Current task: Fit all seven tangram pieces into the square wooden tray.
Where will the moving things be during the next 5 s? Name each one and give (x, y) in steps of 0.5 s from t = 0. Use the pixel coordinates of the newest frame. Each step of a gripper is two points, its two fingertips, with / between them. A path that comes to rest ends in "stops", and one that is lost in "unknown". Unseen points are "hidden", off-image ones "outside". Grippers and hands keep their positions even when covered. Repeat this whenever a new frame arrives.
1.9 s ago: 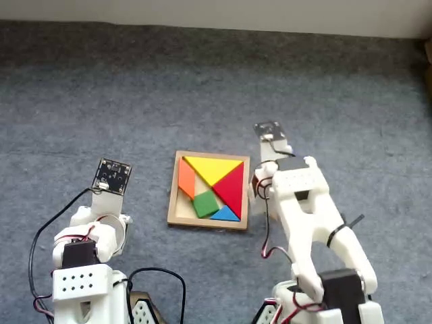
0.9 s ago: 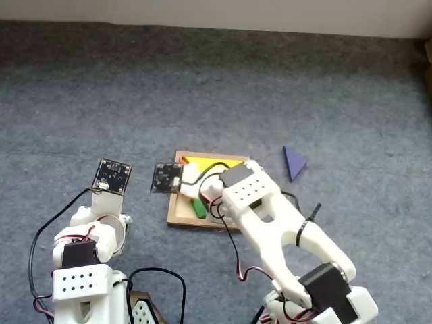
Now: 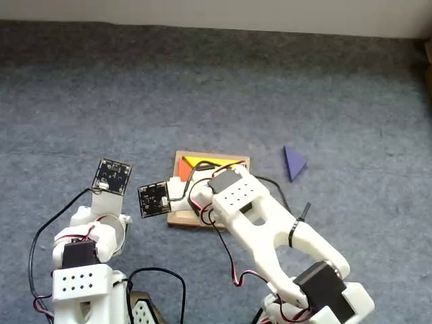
right gripper: (205, 205)/(203, 190) (207, 204)/(211, 190) (206, 203)/(215, 192) (205, 202)/(215, 192) (203, 201)/(213, 191) (203, 203)/(212, 192) (201, 204)/(211, 193) (198, 200)/(207, 190) (196, 199)/(206, 188) (195, 198)/(204, 187) (193, 200)/(201, 188)

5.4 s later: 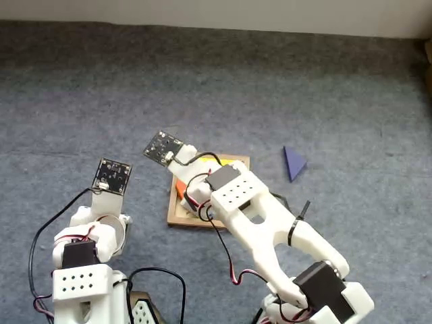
right gripper: (191, 202)/(198, 189) (190, 201)/(200, 188) (193, 197)/(202, 186) (193, 194)/(203, 185) (195, 194)/(204, 186) (190, 195)/(200, 187) (195, 180)/(205, 173) (222, 174)/(233, 168) (253, 169)/(267, 165) (279, 164)/(296, 162) (280, 163)/(302, 162)

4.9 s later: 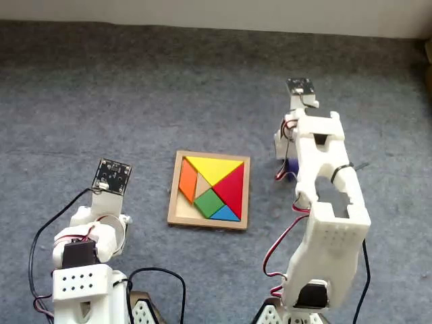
purple triangle: (294, 164) (291, 180) (290, 188) (290, 188) hidden hidden (272, 179) (268, 178) (267, 178) (267, 181) (266, 184)
right gripper: (280, 161)/(302, 161) (281, 169)/(301, 169) (277, 170)/(297, 166) (280, 195)/(299, 188) (281, 203)/(301, 196) (280, 202)/(298, 192) (278, 197)/(294, 188) (276, 188)/(293, 179) (270, 182)/(288, 174) (259, 184)/(280, 175) (254, 188)/(274, 178)

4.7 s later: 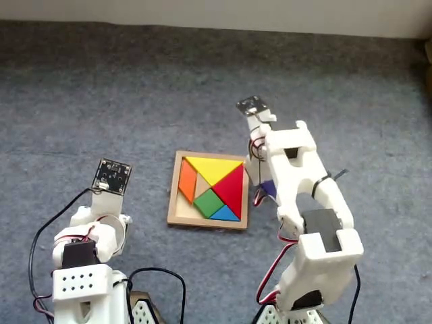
purple triangle: (267, 183) (266, 184) (265, 186) (270, 186) (253, 186) (221, 187) (190, 187) (189, 200) stops
right gripper: (254, 186)/(276, 177) (253, 190)/(273, 179) (253, 191)/(271, 180) (260, 189)/(276, 180) (245, 187)/(261, 183) (216, 187)/(232, 188) (187, 186)/(203, 193) (188, 196)/(204, 200) (190, 195)/(207, 193) (191, 195)/(208, 192) (199, 202)/(211, 199)

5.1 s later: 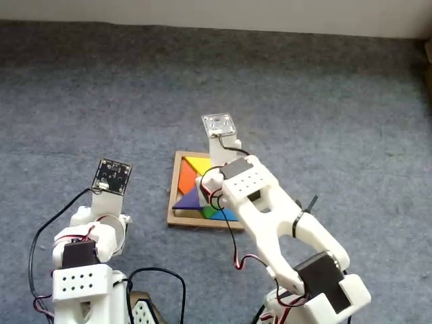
purple triangle: (190, 200) (189, 203) (188, 205) (188, 211) (188, 215) hidden hidden hidden (189, 214) stops
right gripper: (201, 204)/(211, 200) (200, 201)/(209, 198) (198, 198)/(207, 196) (198, 204)/(206, 202) (195, 211)/(203, 209) (186, 218)/(194, 216) (176, 225)/(184, 224) (182, 215)/(190, 214) (186, 210)/(194, 209) (185, 219)/(193, 218) (182, 227)/(190, 225)

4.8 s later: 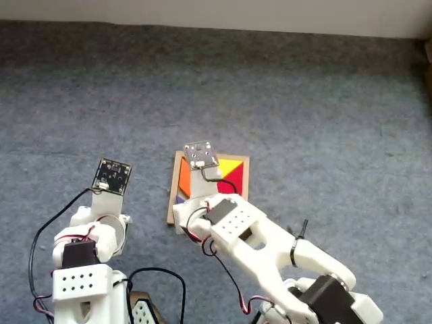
left gripper: (112, 228)/(105, 227) (112, 228)/(105, 227) (112, 228)/(105, 227) (112, 228)/(105, 227) (112, 228)/(105, 227) (112, 228)/(105, 227) (112, 228)/(105, 227) (115, 227)/(108, 227) (119, 227)/(112, 226) (127, 229)/(120, 228) (136, 233)/(129, 232)
right gripper: (182, 231)/(190, 229) (182, 220)/(190, 219) (188, 226)/(195, 225) (193, 232)/(200, 231) (200, 216)/(206, 214) (208, 184)/(213, 182) (239, 176)/(243, 174) (255, 194)/(259, 192) (266, 217)/(271, 216) (273, 231)/(278, 231) (273, 233)/(278, 233)

